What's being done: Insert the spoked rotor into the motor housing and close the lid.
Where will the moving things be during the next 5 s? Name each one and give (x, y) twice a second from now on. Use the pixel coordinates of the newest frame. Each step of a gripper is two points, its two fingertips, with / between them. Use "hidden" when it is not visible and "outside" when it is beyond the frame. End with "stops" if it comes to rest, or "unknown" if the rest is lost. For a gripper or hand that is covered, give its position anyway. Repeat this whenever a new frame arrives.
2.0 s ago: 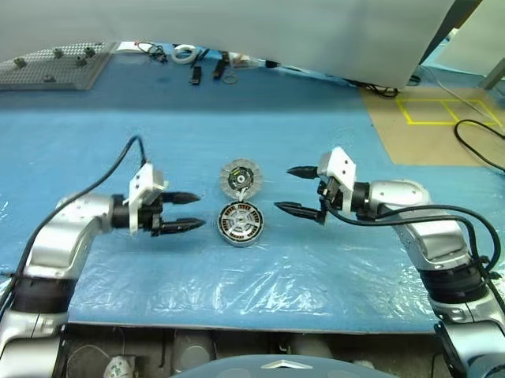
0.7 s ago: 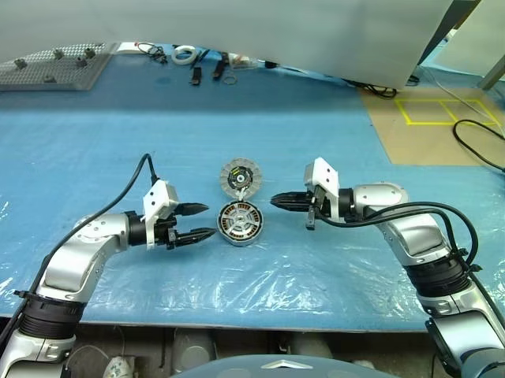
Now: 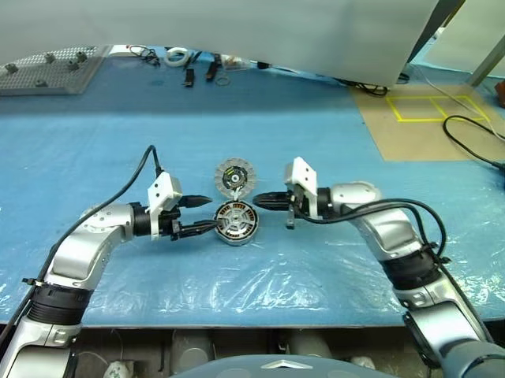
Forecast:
round motor housing with rotor: (236, 223) (237, 223) (240, 223) (243, 222) (244, 223) stops
round silver motor lid: (235, 178) (237, 178) (241, 178) (245, 177) (246, 178) (251, 179) (255, 179) (256, 180) (257, 181) (257, 192) (252, 221)
left gripper: (213, 199)/(222, 222) (203, 204)/(212, 225) (208, 185)/(218, 203) (213, 166)/(223, 180) (222, 153)/(232, 163) (240, 157)/(242, 162) (248, 158)/(248, 162) (255, 156)/(256, 160) (259, 158)/(260, 162) (264, 174)/(265, 177) (262, 208)/(260, 211)
right gripper: (253, 198)/(252, 202) (234, 213)/(234, 216) (244, 211)/(243, 215) (254, 210)/(253, 213) (265, 213)/(265, 216) (278, 228)/(278, 232) (288, 230)/(288, 233) (300, 225)/(300, 228) (307, 222)/(306, 225) (304, 218)/(303, 222) (300, 215)/(299, 218)

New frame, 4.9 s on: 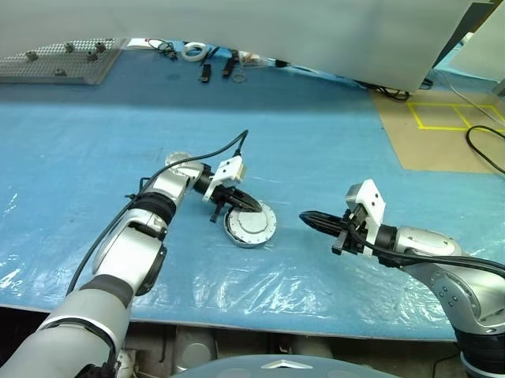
round motor housing with rotor: (247, 224) (247, 224) (244, 224) (245, 224) (243, 224) (240, 224) (241, 223) (239, 223) (237, 223) (236, 223) (235, 227)
round silver motor lid: (252, 221) (252, 221) (250, 221) (250, 221) (248, 221) (246, 220) (246, 220) (244, 220) (243, 220) (242, 219) (241, 226)
left gripper: (262, 208)/(260, 211) (261, 209)/(260, 212) (243, 195)/(241, 199) (223, 214)/(222, 217) (211, 222)/(211, 225) (206, 224)/(206, 227) (205, 234)/(205, 238) stops
right gripper: (300, 213)/(299, 217) (299, 223)/(298, 225) (295, 219)/(294, 222) (279, 203)/(278, 207) (276, 208)/(274, 217) (271, 208)/(267, 236) (264, 202)/(263, 236) (251, 195)/(249, 228) (241, 199)/(239, 231) (238, 202)/(238, 233) (239, 208)/(238, 216)

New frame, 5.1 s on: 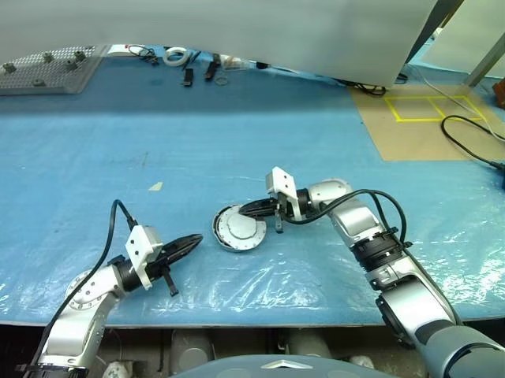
round motor housing with rotor: (235, 228) (236, 228) (236, 228) (235, 228) (235, 228) (233, 226) (230, 220) stops
round silver motor lid: (241, 228) (241, 228) (241, 227) (241, 227) (241, 226) (238, 223) (232, 217) (231, 213) stops
left gripper: (202, 235)/(203, 238) (204, 231)/(204, 234) (203, 233)/(203, 236) (203, 231)/(203, 234) (204, 231)/(205, 234) (206, 230)/(207, 233) (207, 229)/(208, 232) (190, 239)/(190, 242) (189, 243)/(190, 246) (193, 235)/(194, 239) (196, 232)/(198, 235)
right gripper: (239, 209)/(238, 212) (239, 201)/(238, 211) (241, 197)/(238, 232) (239, 204)/(236, 240) (237, 208)/(233, 239) (233, 207)/(229, 235) (227, 202)/(222, 228) (227, 197)/(220, 222) (224, 197)/(218, 222) stops

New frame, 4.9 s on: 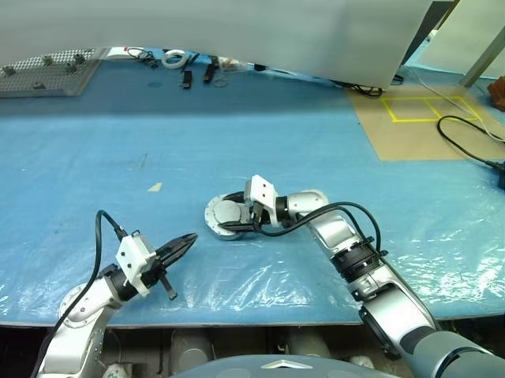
round motor housing with rotor: (227, 218) (229, 217) (232, 218) (230, 217) (231, 217) (232, 218) (233, 219) (235, 219) stops
round silver motor lid: (227, 214) (229, 213) (232, 214) (230, 213) (231, 214) (232, 214) (233, 215) (235, 215) stops
left gripper: (196, 233)/(197, 236) (197, 228)/(199, 231) (199, 224)/(201, 227) (208, 217)/(209, 220) (218, 208)/(219, 211) (218, 209)/(219, 212) (219, 209)/(220, 213) (221, 209)/(222, 212) stops
right gripper: (223, 198)/(217, 225) (223, 198)/(219, 222) (226, 198)/(222, 224) (226, 198)/(221, 224) (226, 198)/(221, 224) (227, 198)/(222, 224) (231, 196)/(223, 224) (239, 191)/(232, 223) (246, 193)/(242, 218) (253, 210)/(255, 219) (252, 214)/(256, 218)

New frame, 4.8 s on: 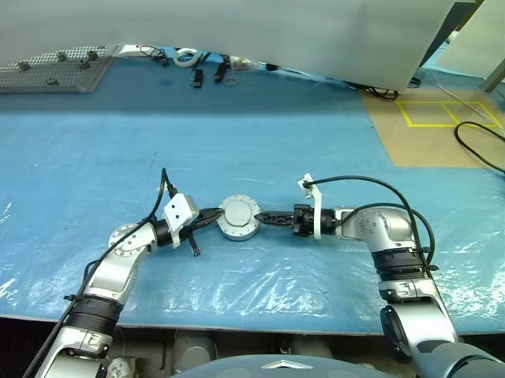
round motor housing with rotor: (238, 219) (237, 216) (235, 212) (234, 210) (232, 209) (233, 194) (234, 168) (228, 157) (221, 154) stops
round silver motor lid: (238, 215) (236, 212) (233, 209) (232, 208) (231, 206) (232, 191) (232, 165) (226, 154) (220, 150) stops
left gripper: (224, 209)/(225, 213) (222, 209)/(222, 213) (219, 209)/(219, 213) (218, 209)/(218, 212) (204, 186)/(205, 189) (183, 161)/(184, 164) (179, 166)/(180, 169) (181, 157)/(183, 165) (195, 157)/(198, 171) (215, 145)/(216, 161) (228, 139)/(225, 154)
right gripper: (254, 217)/(258, 220) (249, 211)/(253, 215) (244, 205)/(249, 210) (243, 204)/(247, 209) (243, 202)/(247, 208) (246, 186)/(250, 193) (248, 158)/(252, 167) (244, 147)/(248, 157) (238, 143)/(243, 154) stops

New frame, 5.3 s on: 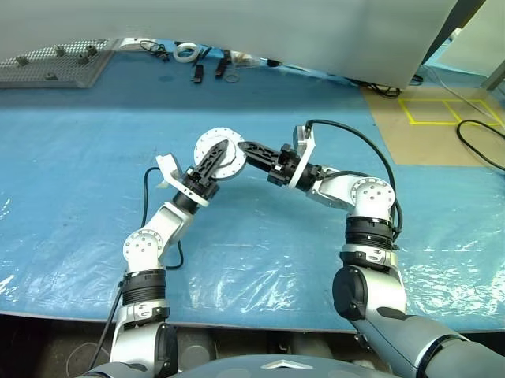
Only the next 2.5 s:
round motor housing with rotor: (221, 156) (197, 142) (165, 126) (137, 144) (134, 158) (137, 167)
round silver motor lid: (220, 152) (196, 138) (164, 123) (136, 141) (132, 154) (135, 162)
left gripper: (228, 139)/(226, 154) (204, 124)/(203, 139) (170, 109)/(171, 124) (131, 131)/(133, 144) (96, 152)/(99, 162) (75, 165)/(77, 173)
right gripper: (237, 143)/(241, 154) (237, 143)/(241, 156) (235, 145)/(238, 159) (232, 150)/(235, 162) (231, 152)/(235, 164) (230, 154)/(235, 166)

